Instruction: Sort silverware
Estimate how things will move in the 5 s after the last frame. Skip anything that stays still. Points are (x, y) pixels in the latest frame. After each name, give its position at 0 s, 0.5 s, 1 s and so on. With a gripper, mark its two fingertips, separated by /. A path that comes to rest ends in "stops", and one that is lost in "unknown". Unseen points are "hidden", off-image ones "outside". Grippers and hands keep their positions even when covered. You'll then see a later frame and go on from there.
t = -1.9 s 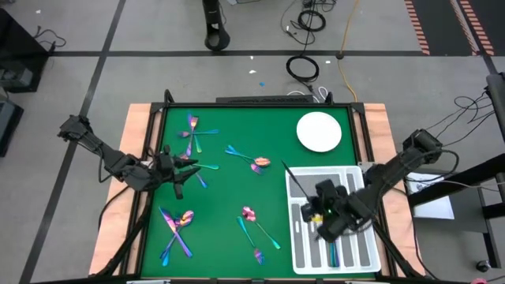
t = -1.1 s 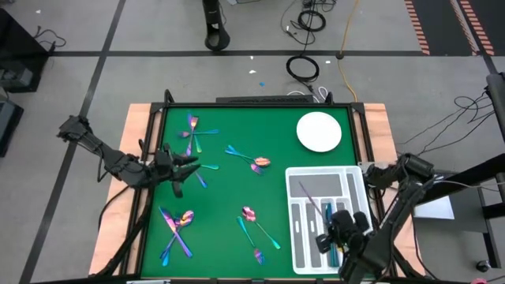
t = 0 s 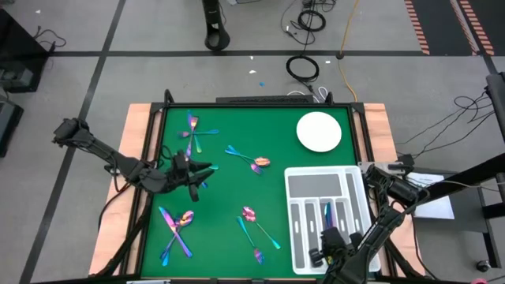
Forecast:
robot's left gripper: (213, 165)/(215, 170) (213, 166)/(215, 172) (214, 167)/(216, 173) (214, 169)/(216, 176) (214, 175)/(215, 182) (214, 168)/(216, 173) (199, 155)/(203, 158) (198, 161)/(202, 164) (200, 170)/(204, 173) (206, 177)/(209, 182) (195, 149)/(200, 151)
robot's right gripper: (329, 241)/(329, 241) (331, 251)/(331, 251) (330, 250)/(335, 248) (329, 248)/(337, 245) (315, 232)/(322, 227) (282, 210)/(286, 202) (249, 176)/(250, 168) (235, 182)/(234, 174) (237, 188)/(235, 180) (240, 187)/(238, 180) (236, 169)/(236, 162)

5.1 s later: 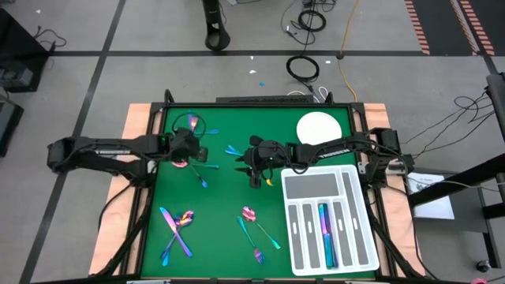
iridescent knife: (194, 133) (194, 133) (194, 133) (194, 133) (194, 133) (196, 135) (202, 140) stops
robot's left gripper: (195, 146)/(200, 148) (199, 150)/(204, 151) (195, 140)/(200, 141) (195, 141)/(200, 142) (195, 143)/(200, 143) (198, 145)/(199, 146) (205, 147)/(205, 147) (203, 146)/(203, 146) (203, 141)/(204, 141) (201, 141)/(207, 142) (199, 137)/(207, 139)
robot's right gripper: (235, 169)/(236, 161) (235, 167)/(236, 160) (238, 178)/(238, 170) (240, 179)/(240, 172) (240, 179)/(240, 172) (240, 181)/(240, 174) (241, 181)/(240, 174) (239, 180)/(239, 173) (236, 176)/(237, 169) (239, 180)/(239, 172) (239, 180)/(240, 173)

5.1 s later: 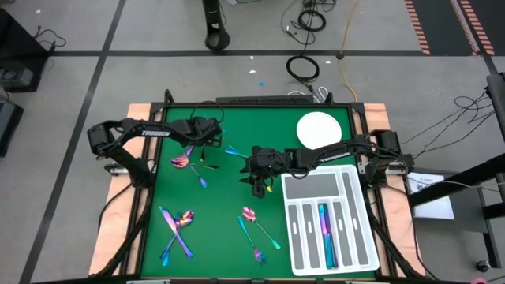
robot's left gripper: (199, 137)/(207, 138) (201, 140)/(208, 141) (200, 142)/(208, 143) (204, 143)/(205, 143) (202, 142)/(203, 142) (200, 150)/(201, 150) (197, 154)/(204, 157) stops

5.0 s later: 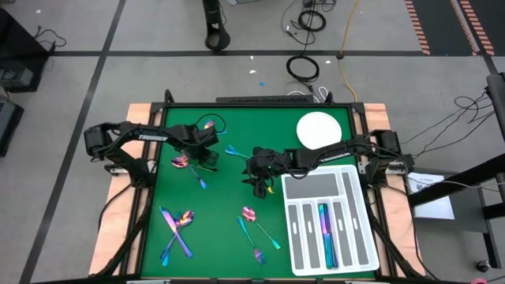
iridescent knife: (205, 145) (206, 146) (207, 148) (210, 154) (217, 164) (223, 173) stops
iridescent fork: (207, 134) (208, 134) (213, 136) (216, 137) stops
iridescent fork: (245, 159) (245, 159) (245, 159) (246, 160) (248, 161) (255, 166) (258, 169) stops
robot's left gripper: (198, 157)/(203, 159) (199, 157)/(202, 158) (203, 151)/(205, 152) (196, 165)/(199, 166) (204, 173)/(207, 175) (211, 171)/(213, 172) (203, 166)/(205, 168) (193, 153)/(196, 155) stops
robot's right gripper: (242, 181)/(242, 174) (242, 181)/(242, 174) (242, 181)/(242, 174) (241, 181)/(242, 173) (236, 179)/(234, 172) (230, 178)/(228, 171) (228, 183)/(224, 177) (225, 177)/(221, 172) (227, 176)/(223, 171) (228, 174)/(226, 173) (222, 173)/(221, 172)

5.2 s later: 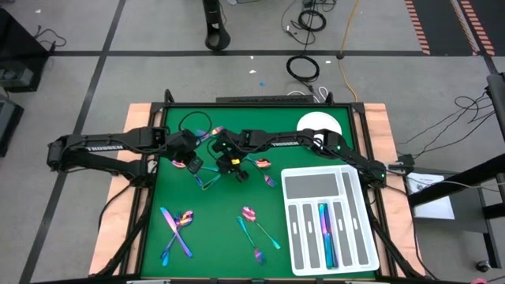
iridescent knife: (220, 174) (220, 174) (220, 174) (220, 174) (219, 171) (227, 165) (239, 157) (258, 160) (286, 187) (318, 209) (332, 220)
robot's left gripper: (195, 155)/(197, 157) (195, 155)/(197, 157) (196, 155)/(198, 157) (196, 155)/(198, 157) (196, 155)/(198, 157) (196, 155)/(198, 157) (199, 152)/(201, 154) (204, 152)/(205, 154) (207, 152)/(208, 154) (210, 151)/(211, 153) (213, 149)/(215, 151)
robot's right gripper: (220, 173)/(220, 172) (224, 174)/(222, 172) (228, 172)/(225, 167) (229, 170)/(227, 167) (227, 167)/(227, 167) (224, 163)/(224, 163) (234, 161)/(234, 161) (258, 165)/(258, 165) (286, 192)/(286, 192) (325, 197)/(325, 197) (336, 210)/(336, 210)

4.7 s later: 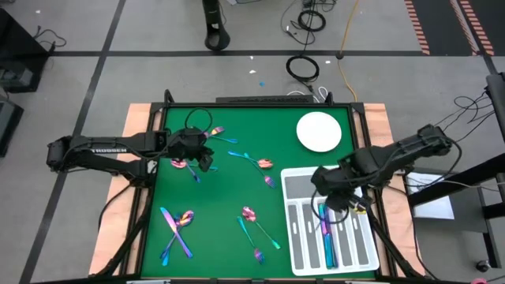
iridescent knife: (331, 213) (332, 225) (333, 234) (331, 235) (329, 236) stops
robot's left gripper: (212, 150)/(213, 152) (214, 148)/(216, 150) (214, 148)/(216, 150) (214, 149)/(216, 151) (215, 150)/(216, 152) (215, 150)/(216, 152) (212, 164)/(213, 165) (199, 189)/(200, 191) (182, 211)/(182, 214) (169, 216)/(168, 220) (189, 221)/(187, 225)
robot's right gripper: (333, 202)/(333, 202) (334, 214)/(334, 214) (332, 225)/(332, 225) (330, 232)/(330, 232) (330, 234)/(329, 234) (329, 233)/(326, 232) (315, 223)/(312, 222) (280, 214)/(278, 211) (270, 197)/(269, 194) (267, 191)/(266, 188) (264, 188)/(263, 185)

